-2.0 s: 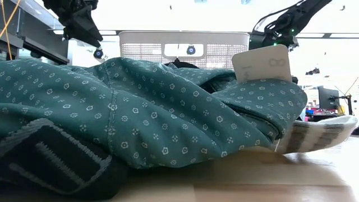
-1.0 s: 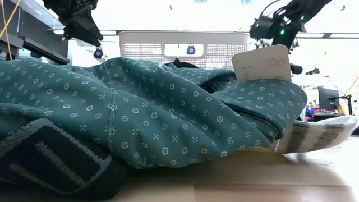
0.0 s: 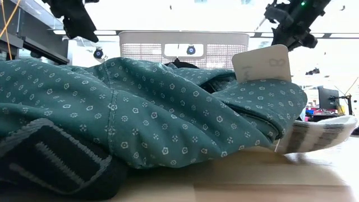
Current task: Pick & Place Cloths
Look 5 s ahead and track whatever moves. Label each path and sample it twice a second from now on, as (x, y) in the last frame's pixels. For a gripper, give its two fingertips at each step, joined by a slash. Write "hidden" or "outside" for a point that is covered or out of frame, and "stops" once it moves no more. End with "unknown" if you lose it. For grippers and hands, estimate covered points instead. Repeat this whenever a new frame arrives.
green patterned garment: (149, 109) (149, 109) (149, 109) (149, 110) (149, 111) (153, 95) (157, 80) (162, 70) stops
black sock with gray markings: (56, 154) (56, 154) (56, 154) (56, 155) (56, 155) (64, 151) (72, 147) (78, 144) stops
robot's left gripper: (97, 40)/(95, 31) (96, 39)/(81, 28) (134, 47)/(103, 22) (145, 83)/(119, 75) (144, 86)/(127, 81) (145, 57)/(144, 57) outside outside outside outside outside
robot's right gripper: (269, 61)/(269, 61) (274, 51)/(274, 51) (285, 42)/(285, 42) (291, 49)/(291, 49) (291, 49)/(291, 49) (290, 48)/(290, 48) (290, 48)/(290, 48) (288, 47)/(288, 47) (288, 47)/(288, 47) (288, 47)/(288, 47) (260, 18)/(260, 18)

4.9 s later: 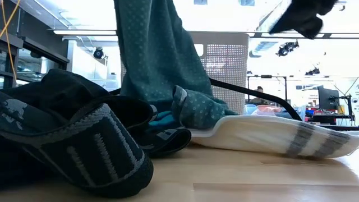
green patterned garment: (164, 70) (165, 70) (167, 70) (167, 70) (155, 66) (159, 66) (163, 67) (155, 63) (133, 56) (133, 57) (143, 60)
robot's right gripper: (273, 34)/(273, 34) (216, 35)/(216, 37) (183, 12)/(189, 22) outside/(176, 8) outside outside outside outside outside outside outside

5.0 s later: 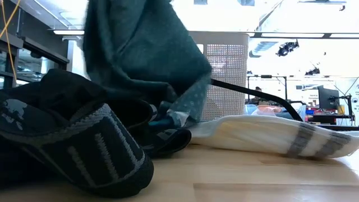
green patterned garment: (143, 60) (167, 38) (185, 27) (199, 24) hidden hidden hidden hidden hidden hidden hidden
robot's left gripper: outside outside outside outside outside outside outside outside outside (80, 26)/(61, 3) (91, 25)/outside
robot's right gripper: outside outside outside outside outside (179, 45)/(179, 45) (191, 66)/(191, 66) (190, 56)/(194, 64) (208, 26)/(210, 38) (247, 4)/(240, 25) outside/(254, 24)

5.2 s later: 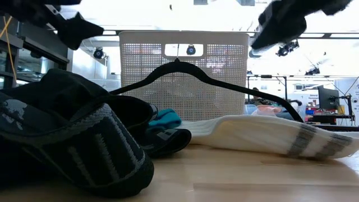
white sock with gray stripes: (269, 136) (266, 135) (263, 135) (275, 127) (301, 107) (298, 81) (274, 58) (281, 55) (274, 71) (270, 91) (270, 100)
black sock with gray markings: (79, 145) (79, 145) (79, 145) (66, 150) (58, 154) stops
teal sock: (162, 121) (162, 120) (162, 120) (166, 117) (165, 123) (163, 130) stops
robot's left gripper: (102, 28)/(80, 1) (104, 31)/(85, 4) (104, 31)/(84, 5) (104, 32)/(84, 6) (104, 32)/(85, 5) (104, 32)/(85, 5) (105, 29)/(85, 3) (123, 25)/(106, 3) (120, 39)/(104, 19) (106, 45)/(90, 28) (99, 43)/(83, 25)
robot's right gripper: (285, 19)/(258, 45) (285, 123)/(259, 116) (272, 136)/(262, 131) (288, 136)/(287, 136) outside outside outside outside (265, 21)/(265, 21) (259, 50)/(259, 50) (252, 87)/(252, 87)

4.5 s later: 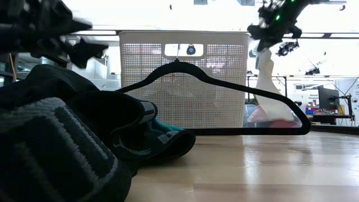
white sock with gray stripes: (270, 91) (270, 100) (269, 110) (269, 110) (269, 110) (269, 111) (269, 111) (270, 111) (268, 96) (273, 103) (274, 110)
robot's left gripper: (106, 45)/(90, 28) (99, 43)/(83, 25) (99, 46)/(83, 28) (98, 49)/(83, 31) (98, 49)/(83, 31) (98, 51)/(83, 32) (98, 53)/(84, 36) (99, 54)/(85, 37) (98, 57)/(85, 40) stops
robot's right gripper: (259, 50)/(259, 50) (252, 87)/(252, 87) (259, 114)/(259, 114) (256, 118)/(257, 118) (253, 95)/(264, 95) (246, 95)/(258, 95) (248, 105)/(260, 105) (259, 106)/(260, 106) (260, 77)/(260, 77) (264, 82)/(264, 82) (268, 109)/(268, 108)

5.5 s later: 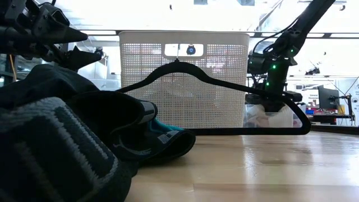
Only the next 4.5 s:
robot's right gripper: (268, 120)/(268, 120) (267, 117)/(270, 117) (258, 99)/(269, 102) (251, 89)/(258, 90) (250, 101)/(250, 101) (259, 111)/(259, 111) (258, 98)/(258, 98) (266, 100)/(266, 100) (267, 117)/(267, 117) (266, 107)/(266, 107)

